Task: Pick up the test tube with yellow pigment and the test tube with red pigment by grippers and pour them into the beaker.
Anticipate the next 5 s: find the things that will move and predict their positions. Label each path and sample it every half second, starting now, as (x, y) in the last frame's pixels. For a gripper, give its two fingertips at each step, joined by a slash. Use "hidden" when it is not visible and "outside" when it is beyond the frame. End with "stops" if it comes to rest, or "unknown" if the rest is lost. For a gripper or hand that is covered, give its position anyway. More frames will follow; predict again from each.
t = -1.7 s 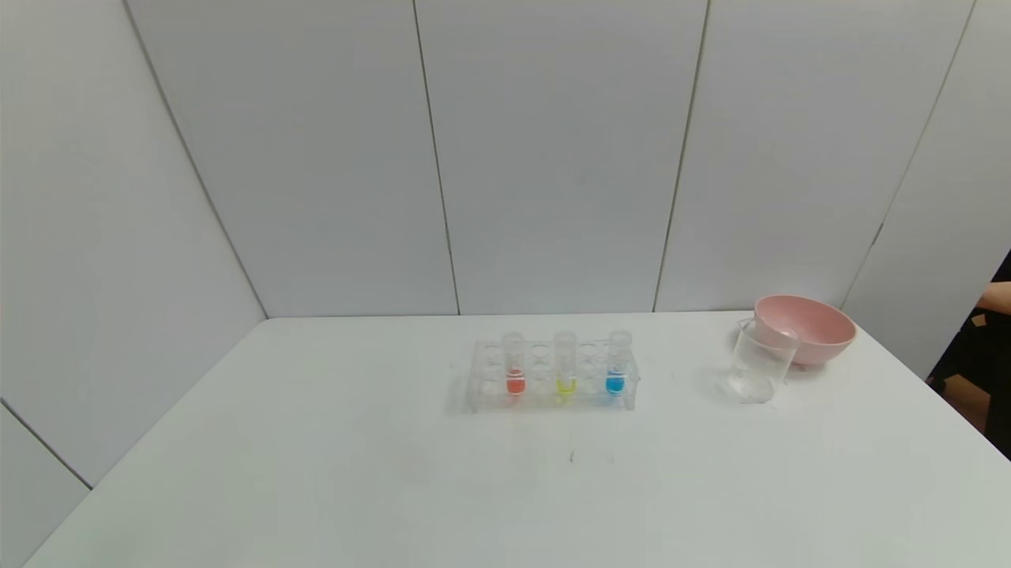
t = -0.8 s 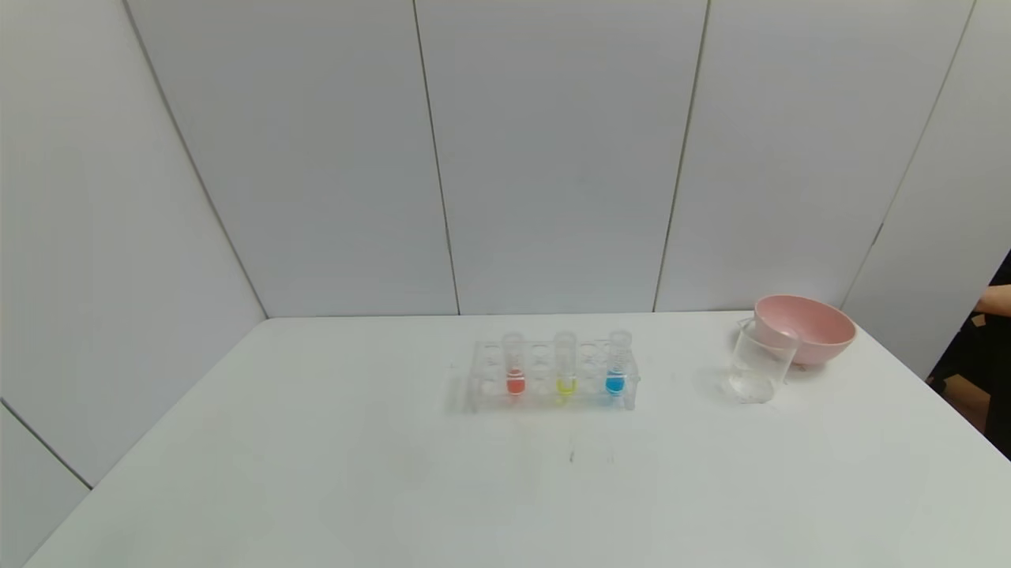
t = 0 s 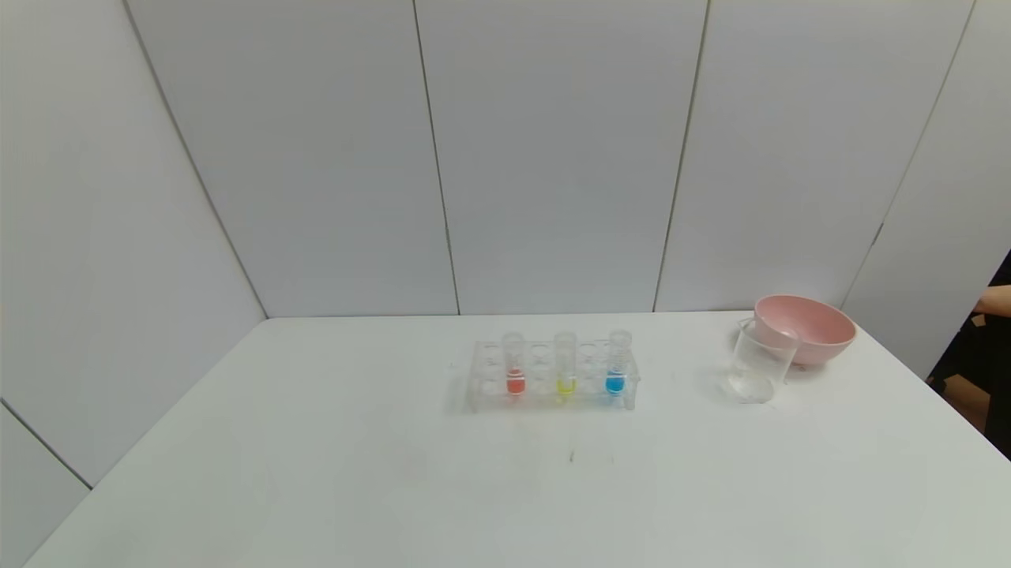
robot's right gripper: outside outside outside outside (880, 362)/(981, 339) (723, 396)/(826, 376) (600, 424)/(701, 399) (496, 422)/(588, 401) (445, 415)/(527, 395) (459, 392)/(530, 377) (469, 364)/(537, 355)

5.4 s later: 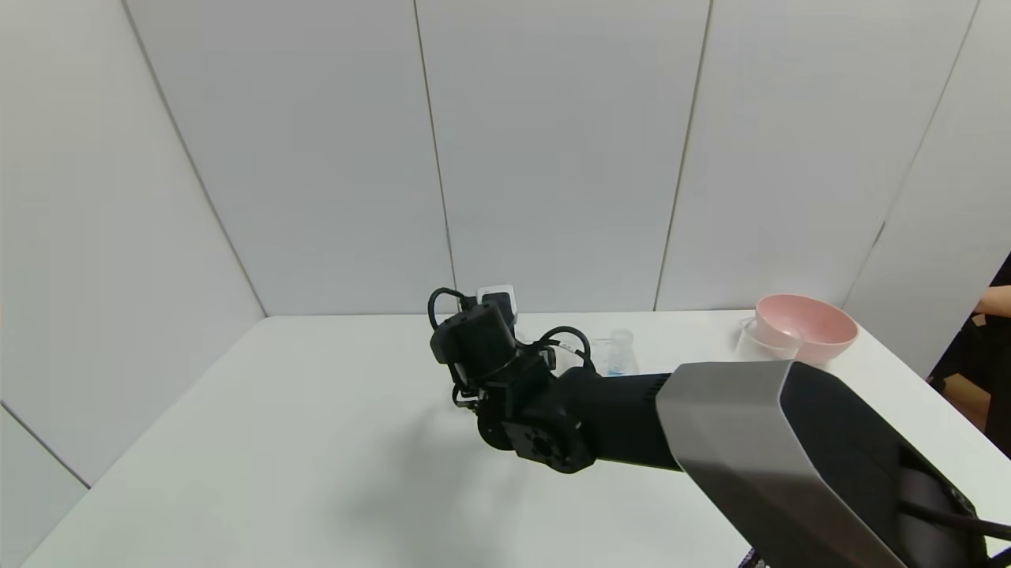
robot's right gripper: (471, 353)/(537, 345) (486, 347)/(549, 342) (489, 348)/(551, 343) (488, 348)/(550, 342) (501, 347)/(536, 344) (508, 348)/(526, 347) (509, 347)/(527, 345) (508, 344)/(527, 342) (510, 316)/(529, 314) (524, 288)/(546, 286) (589, 299)/(610, 294)

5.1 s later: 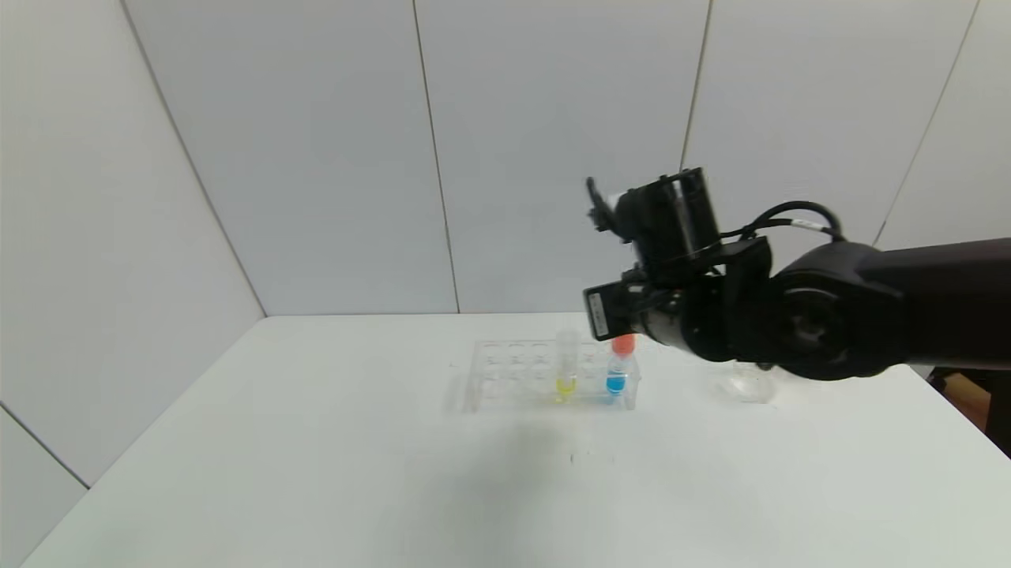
test tube with red pigment: (626, 320) (707, 287) (760, 285) (804, 299) (834, 297) (850, 279) (858, 280) (866, 282) (857, 284) (844, 285) (831, 287)
robot's right gripper: (604, 298)/(626, 293) (691, 253)/(714, 249) (747, 258)/(769, 254) (788, 295)/(808, 286) (798, 283)/(817, 275) (820, 268)/(836, 258) (829, 282)/(842, 271) (839, 287)/(844, 271) (808, 289)/(812, 273) (794, 290)/(798, 273) (798, 297)/(801, 280)

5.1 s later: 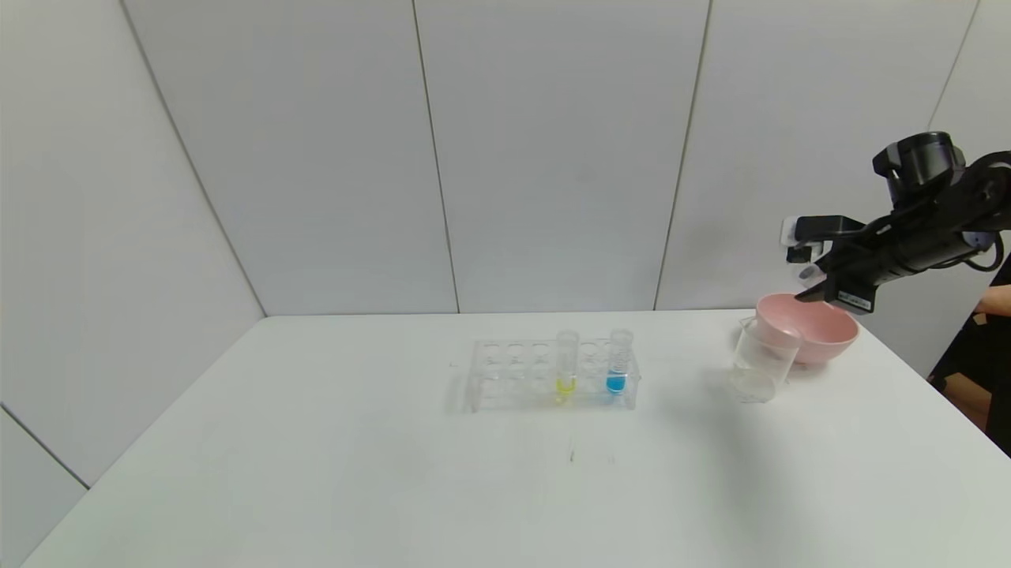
test tube with red pigment: (829, 287) (828, 288) (834, 293) (841, 305) (839, 307) (831, 305) stops
robot's right gripper: (799, 297)/(802, 280) (800, 298)/(803, 281) (806, 304)/(808, 287) (816, 319)/(817, 301) (819, 324)/(820, 306) (806, 313)/(807, 296) (803, 314)/(803, 296) (803, 315)/(803, 297) (807, 316)/(807, 298) (807, 316)/(807, 297) (813, 321)/(812, 303)

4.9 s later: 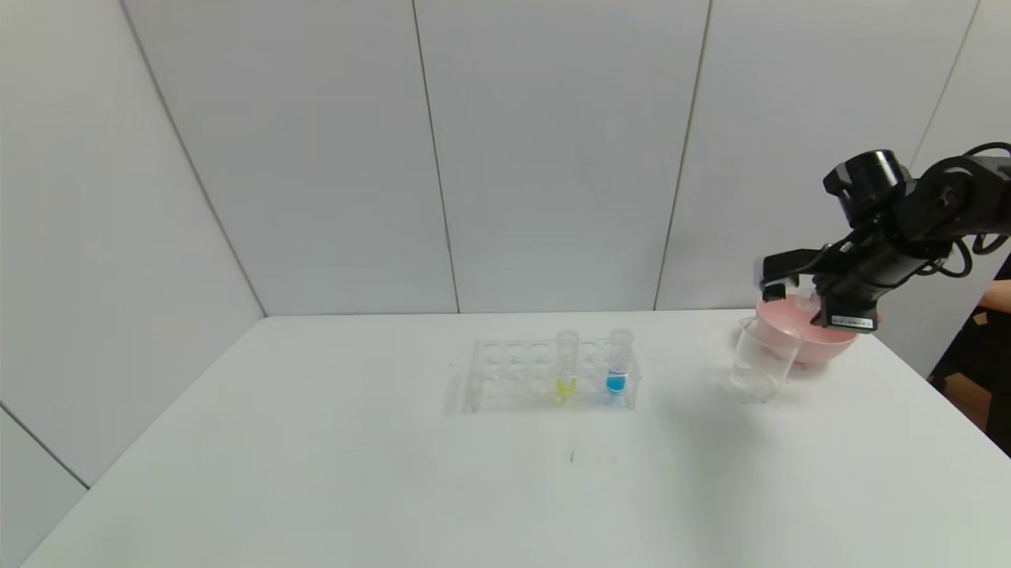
test tube with red pigment: (828, 306) (829, 309) (827, 302) (825, 296) (828, 293) (832, 291) (834, 293) (830, 295) (827, 295) (827, 294) (850, 284)
robot's right gripper: (814, 320)/(813, 302) (815, 322)/(814, 303) (811, 315)/(811, 297) (813, 307)/(812, 289) (816, 304)/(815, 286) (819, 302)/(817, 284) (824, 306)/(820, 287) (816, 312)/(812, 294) (817, 312)/(813, 293) (810, 306)/(808, 288) (815, 290)/(820, 274)

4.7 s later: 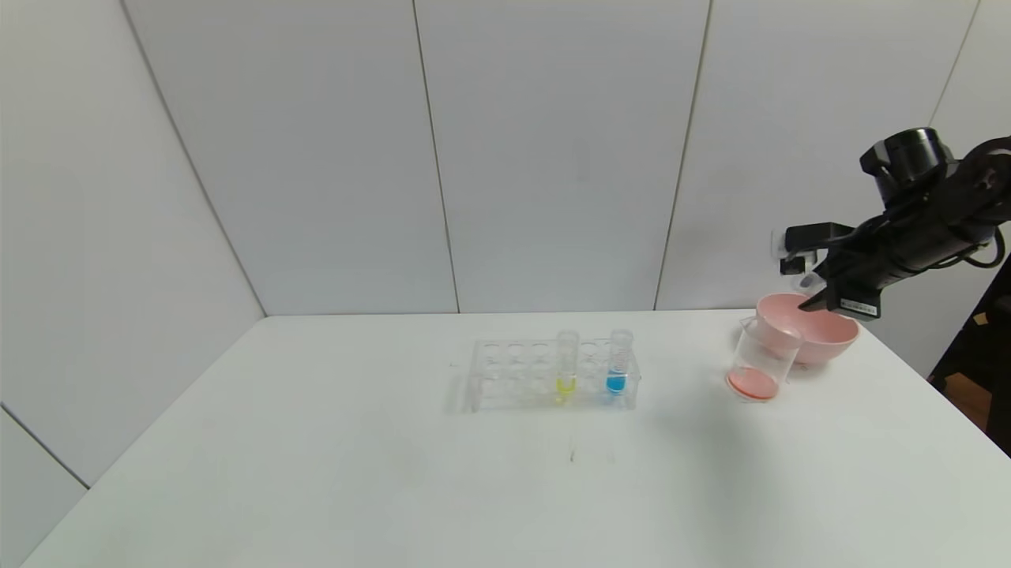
test tube with red pigment: (828, 293) (861, 280) (883, 263) (869, 267) (854, 270) (836, 285) (822, 300) (815, 306) (808, 311) (795, 322) (794, 323)
robot's right gripper: (804, 306)/(804, 289) (830, 281)/(836, 266) (850, 255)/(860, 245) (843, 217)/(857, 212) (837, 227)/(853, 225) (819, 270)/(834, 268) (809, 283)/(824, 281) (807, 285)/(821, 283) (799, 286)/(827, 284) (792, 286)/(834, 282) (789, 274)/(835, 270)

